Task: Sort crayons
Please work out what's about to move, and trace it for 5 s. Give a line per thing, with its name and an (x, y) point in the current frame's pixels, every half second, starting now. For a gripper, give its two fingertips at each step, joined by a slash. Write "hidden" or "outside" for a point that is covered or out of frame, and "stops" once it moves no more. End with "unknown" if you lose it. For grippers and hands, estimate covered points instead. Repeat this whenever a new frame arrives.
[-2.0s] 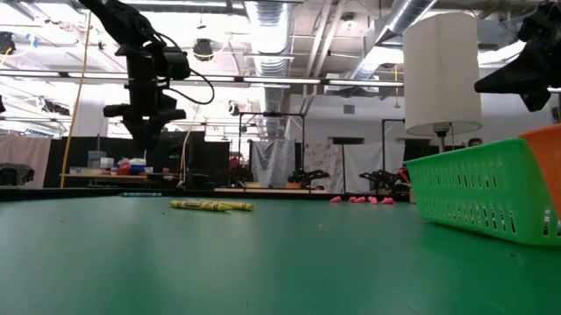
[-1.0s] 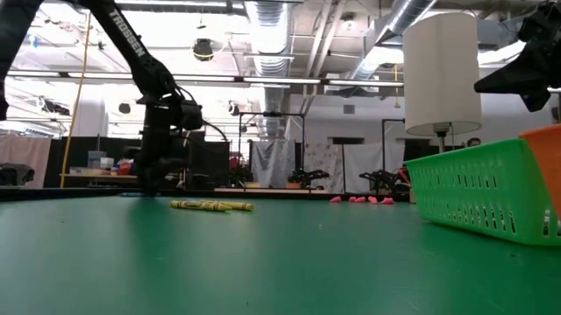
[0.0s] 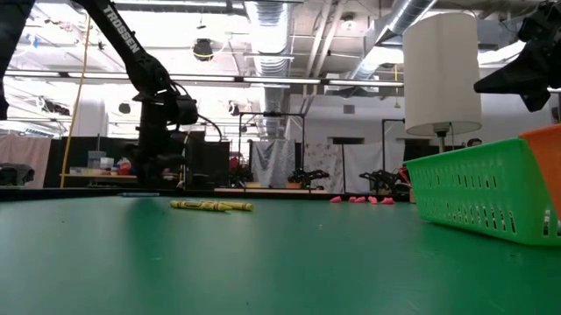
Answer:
blue crayon: (139, 194) (138, 194) (137, 194) (139, 194) (146, 194) (171, 185) (226, 145) (293, 89) (357, 62) (358, 202) (311, 205)
robot's left gripper: (145, 187)/(151, 189) (141, 194)/(147, 196) (142, 190)/(147, 192) (142, 193)/(147, 195) (144, 195)/(145, 195) (171, 184)/(171, 184) (227, 142)/(227, 142) (295, 88)/(295, 88) outside (375, 18)/(375, 18) (313, 129)/(319, 127)

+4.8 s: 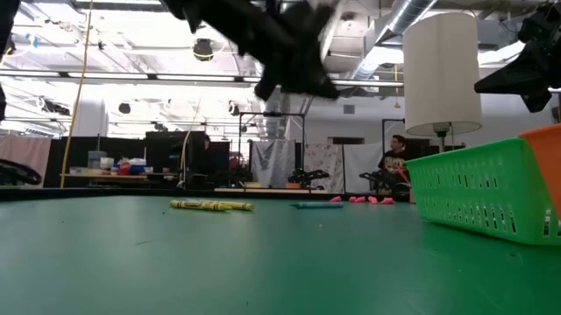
blue crayon: (317, 206) (301, 203) (288, 201) stops
robot's left gripper: (340, 94)/(342, 93) (282, 156)/(290, 154) (282, 174)/(289, 173) (276, 181)/(282, 179) (271, 199)/(276, 198) (281, 196)/(288, 194) (283, 194)/(291, 195) (283, 194)/(291, 193) (284, 194)/(292, 193) (284, 194)/(291, 194) (284, 200)/(292, 200)

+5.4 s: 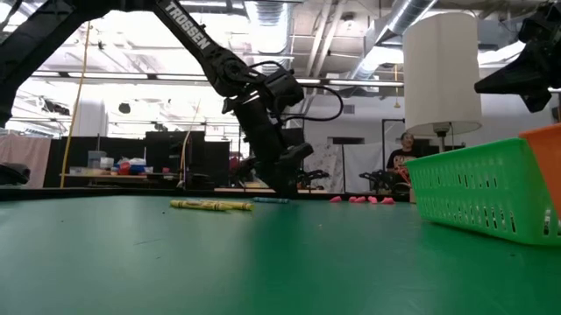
blue crayon: (270, 200) (270, 200) (270, 200) (262, 200) (260, 200) (279, 175) (369, 109) hidden hidden hidden hidden
robot's left gripper: (289, 197)/(296, 197) (284, 177)/(287, 180) (273, 185)/(272, 187) (273, 202)/(271, 204) (266, 204)/(266, 204) (288, 176)/(289, 176) (388, 101)/(388, 101) outside outside outside (536, 73)/outside

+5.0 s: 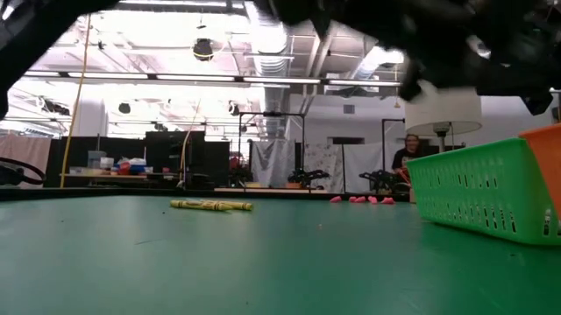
yellow crayon: (209, 204) (209, 204) (209, 204) (209, 204) (209, 204) (209, 204) (219, 203) (248, 202) (277, 200) (297, 199) (306, 199)
yellow crayon: (231, 206) (231, 206) (231, 206) (231, 206) (231, 206) (231, 206) (246, 205) (291, 204) (335, 204) (361, 204) (375, 204)
robot's left gripper: (536, 73)/outside (309, 82)/(318, 82) (224, 134)/(230, 135) (194, 177)/(190, 179) (198, 187)/(190, 191) (202, 187)/(194, 190) (192, 210)/(184, 213) (193, 205)/(192, 205) (296, 116)/(297, 116) (446, 44)/(446, 44) outside

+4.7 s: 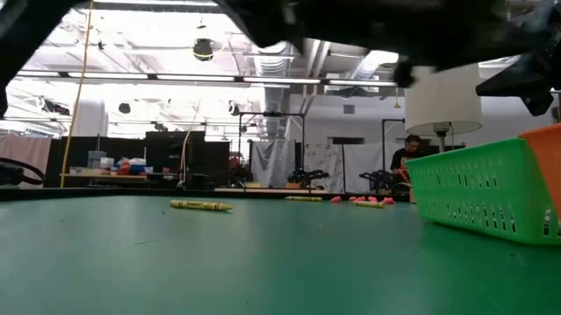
yellow crayon: (368, 204) (380, 204) stops
robot's left gripper: (534, 38)/(535, 37) outside outside (369, 81)/(377, 77) (321, 126)/(322, 125) (308, 165)/(306, 166) (300, 178)/(297, 180) (306, 177)/(303, 178) (302, 195)/(299, 196) (296, 201)/(295, 201) (294, 199)/(294, 199)

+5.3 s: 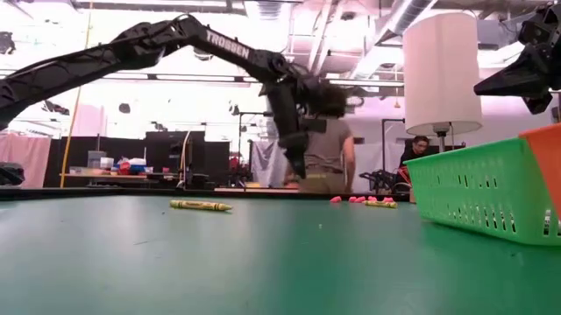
yellow crayon: (304, 177) (340, 126) hidden hidden hidden hidden hidden hidden hidden hidden hidden
robot's left gripper: (304, 181)/(304, 181) (335, 130)/(335, 130) (453, 35)/(453, 35) outside outside outside outside (380, 10)/outside outside outside outside

